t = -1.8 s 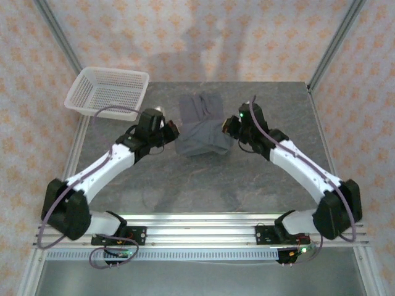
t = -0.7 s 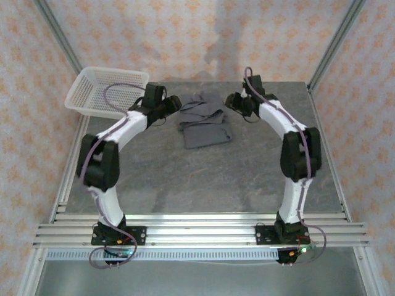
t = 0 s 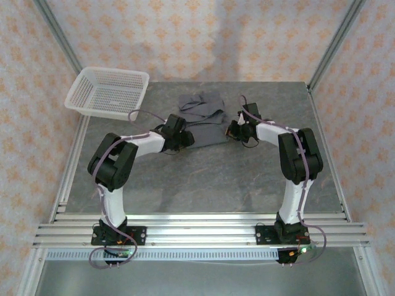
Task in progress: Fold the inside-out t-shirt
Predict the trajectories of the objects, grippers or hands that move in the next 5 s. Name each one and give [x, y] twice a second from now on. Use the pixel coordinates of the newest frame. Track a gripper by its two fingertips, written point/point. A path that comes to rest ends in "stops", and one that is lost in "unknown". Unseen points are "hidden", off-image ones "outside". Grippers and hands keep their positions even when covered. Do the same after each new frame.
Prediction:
dark grey t-shirt: [204, 120] [201, 131] [203, 156] [204, 156] [204, 157] [205, 149] [205, 147] stops
robot's left gripper: [184, 143]/[191, 140] [182, 152]/[182, 152] [172, 177]/[180, 175] [168, 160]/[176, 157] [179, 154]/[183, 153] [185, 128]/[189, 125] [185, 115]/[192, 110] [181, 128]/[181, 128] [193, 127]/[193, 127] [182, 111]/[187, 107] [176, 121]/[184, 116]
robot's right gripper: [228, 134]/[228, 134] [230, 147]/[230, 147] [230, 175]/[235, 177] [224, 154]/[230, 157] [219, 150]/[219, 150] [221, 128]/[222, 128] [227, 115]/[230, 119] [229, 132]/[230, 133] [220, 122]/[220, 122] [225, 115]/[230, 119] [228, 121]/[235, 125]

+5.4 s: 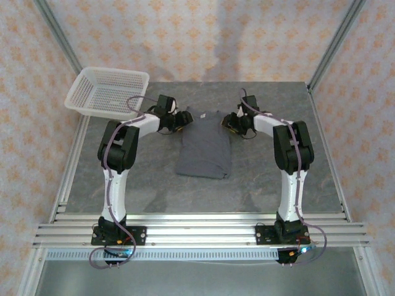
robot's left gripper: [184, 125]/[191, 120] [194, 122]/[198, 119] [198, 115]/[198, 115] [191, 94]/[191, 94] [184, 145]/[184, 145] [184, 131]/[184, 131] [190, 133]/[191, 133] [186, 119]/[193, 118] [195, 147]/[201, 146] [193, 116]/[201, 115] [194, 124]/[202, 122]
robot's right gripper: [223, 125]/[229, 128] [221, 123]/[226, 127] [221, 113]/[221, 114] [222, 94]/[223, 95] [217, 142]/[217, 142] [219, 130]/[219, 130] [224, 137]/[227, 138] [229, 127]/[235, 129] [227, 150]/[229, 151] [233, 119]/[238, 121] [235, 130]/[240, 132]

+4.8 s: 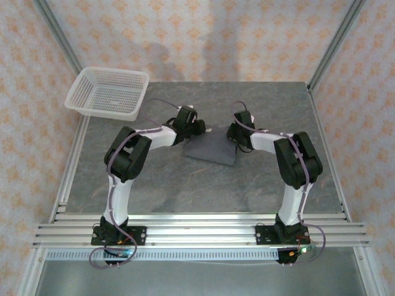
dark grey t-shirt: [212, 145] [212, 145] [217, 144] [241, 144] [262, 141] [269, 127] [276, 113] [280, 102] [284, 94] stops
robot's left gripper: [195, 126]/[202, 125] [180, 113]/[188, 110] [198, 147]/[206, 145] [242, 149]/[251, 148] [210, 120]/[220, 123] [175, 146]/[192, 159] [171, 150]/[189, 162] [158, 150]/[179, 159] [145, 148]/[169, 154] [105, 153]/[129, 148] [113, 142]/[135, 138]
robot's right gripper: [232, 131]/[236, 133] [243, 128]/[254, 135] [249, 142]/[258, 151] [265, 153]/[272, 166] [257, 156]/[259, 169] [256, 143]/[257, 151] [268, 125]/[267, 131] [277, 101]/[277, 108] [279, 104]/[280, 115] [286, 132]/[303, 146] [270, 139]/[289, 146]

